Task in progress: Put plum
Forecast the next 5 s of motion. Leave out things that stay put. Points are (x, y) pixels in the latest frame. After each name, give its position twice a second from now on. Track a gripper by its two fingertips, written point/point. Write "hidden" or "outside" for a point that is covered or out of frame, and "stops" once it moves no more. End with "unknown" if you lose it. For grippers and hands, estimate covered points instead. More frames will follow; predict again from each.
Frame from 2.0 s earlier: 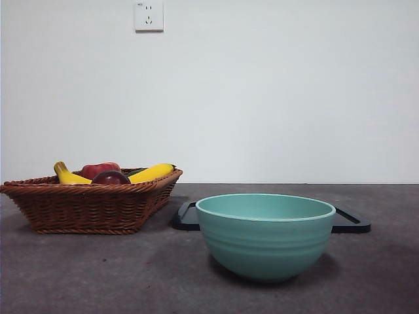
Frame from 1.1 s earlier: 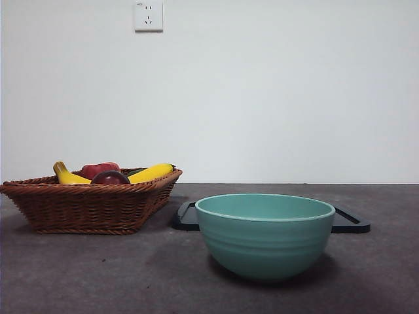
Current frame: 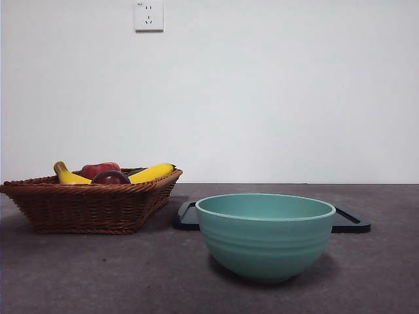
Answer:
dark red plum: (111, 188) (111, 188) (111, 188) (111, 188) (111, 188) (114, 177) (169, 128) (257, 155) (262, 226) stops
left black gripper: outside outside outside (72, 120)/(120, 108) (84, 186)/(129, 182) (95, 180)/(128, 176) (147, 131)/(182, 121) (228, 159)/(273, 146) (232, 226)/(279, 224) (219, 207)/(277, 211) (124, 46)/(154, 52)

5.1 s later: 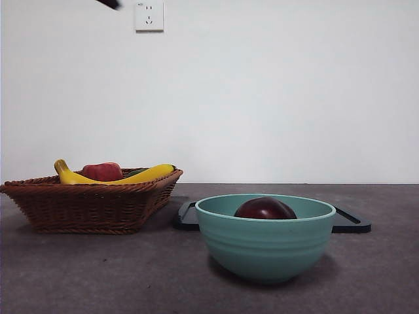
dark red plum: (265, 228) (265, 228) (265, 228) (265, 228) (261, 217) (255, 177) (256, 173) (256, 190) stops
teal bowl: (265, 236) (265, 236) (265, 236) (265, 236) (261, 225) (255, 184) (256, 178) (256, 195) stops
left black gripper: (97, 0)/(118, 7) (0, 49)/(39, 37) (0, 49)/(38, 35) (0, 49)/(39, 35) (0, 48)/(41, 34) (0, 46)/(43, 32) (0, 46)/(43, 32) (0, 46)/(43, 32) (0, 45)/(44, 31) (0, 44)/(48, 29) (0, 44)/(50, 27)
right black gripper: outside outside outside (313, 168)/(346, 187) (294, 199)/(307, 203) (288, 166)/(295, 168) (285, 166)/(290, 168) (281, 183)/(297, 187) (302, 105)/(326, 112) (361, 19)/(384, 37) outside

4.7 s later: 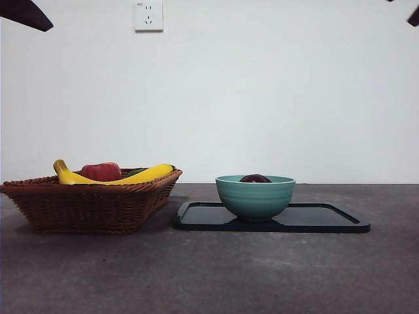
dark red plum: (255, 192) (255, 192) (255, 192) (255, 192) (255, 192) (255, 192) (255, 192) (255, 172) hidden (101, 74) (105, 138)
left black gripper: (0, 44)/(50, 27) (0, 44)/(50, 27) (0, 43)/(57, 24) (143, 67)/(186, 44) (224, 127)/(261, 113) (238, 174)/(275, 169) (243, 187)/(274, 186) (244, 164)/(272, 168) outside (84, 67)/(122, 69) (90, 129)/(125, 133)

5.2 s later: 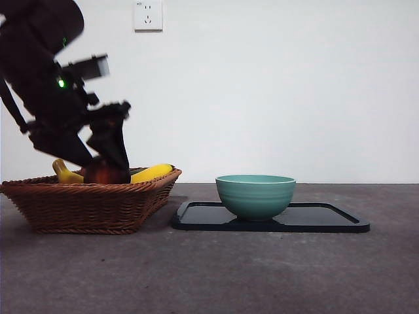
dark red plum: (107, 176) (111, 188) stops
teal bowl: (257, 197) (257, 197) (257, 197) (257, 197) (257, 197) (257, 197) (257, 197) (257, 197) (260, 176) (280, 99) (292, 112)
left black gripper: (94, 167)/(127, 171) (97, 173)/(131, 173) (66, 121)/(110, 113) (0, 48)/(52, 32) (0, 37)/(24, 21) stops
right black gripper: outside outside outside outside outside (336, 39)/(372, 62) (289, 118)/(319, 126) (277, 182)/(302, 186) (289, 164)/(295, 166) (313, 82)/(322, 85) (329, 88)/(340, 92)

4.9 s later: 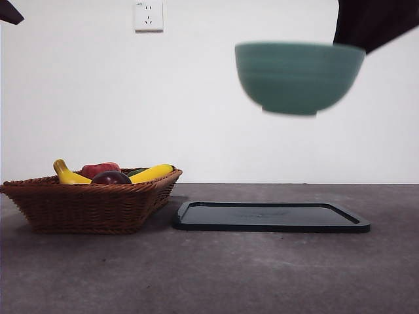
teal bowl: (299, 77) (275, 200) (265, 235) stops
left black gripper: (0, 36)/(22, 20) (0, 36)/(22, 20) (0, 36)/(22, 20) (0, 36)/(22, 20) (0, 37)/(20, 21) (0, 37)/(15, 22) (0, 18)/(21, 4) (0, 14)/(22, 1) outside outside outside
right black gripper: (336, 52)/(348, 58) (310, 177)/(321, 179) (298, 214)/(311, 214) (290, 143)/(320, 151) (337, 33)/(368, 59) (391, 6)/(413, 45) (399, 22)/(418, 56) (401, 25)/(418, 59) (396, 23)/(418, 56) stops

